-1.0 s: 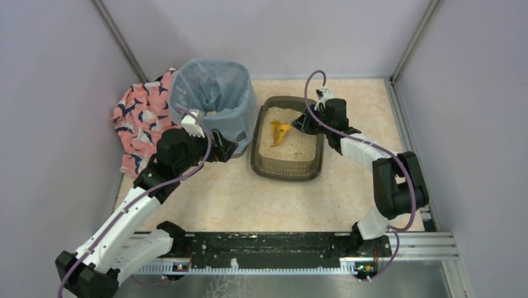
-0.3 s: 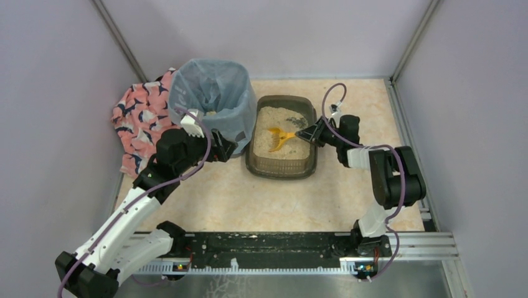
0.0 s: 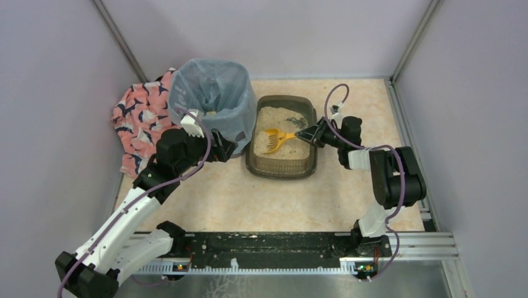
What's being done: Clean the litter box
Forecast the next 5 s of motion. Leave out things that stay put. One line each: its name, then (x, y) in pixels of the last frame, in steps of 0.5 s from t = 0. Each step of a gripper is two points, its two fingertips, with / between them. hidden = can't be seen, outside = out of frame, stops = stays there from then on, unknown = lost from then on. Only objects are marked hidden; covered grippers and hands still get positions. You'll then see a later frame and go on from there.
yellow slotted litter scoop: (286, 138) (296, 130) (301, 126) (302, 127) (303, 127) (303, 129) (300, 133) (298, 134) (302, 129) (304, 124) (300, 115)
robot's right gripper: (296, 133)/(297, 134) (309, 127)/(310, 128) (322, 126)/(323, 128) (319, 128)/(319, 129) (320, 128)/(320, 129) (321, 132)/(321, 133) (319, 134)/(319, 135) (317, 133)/(318, 134) (321, 132)/(323, 132) (322, 124)/(324, 125) (314, 114)/(315, 115)

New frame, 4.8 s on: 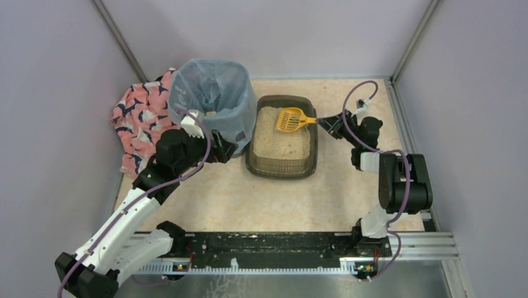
yellow slotted litter scoop: (301, 120) (298, 107) (298, 94) (296, 102) (279, 101) (251, 96) (228, 93) (239, 77) (303, 53) (297, 116) (295, 141)
robot's right gripper: (317, 120)/(318, 121) (313, 113)/(314, 114) (318, 90)/(320, 91) (315, 97)/(316, 98) (304, 85)/(305, 85) (267, 74)/(268, 74) (231, 94)/(233, 92) (237, 80)/(240, 77) (325, 60)/(329, 59) (309, 133)/(312, 133) (314, 124)/(335, 127)

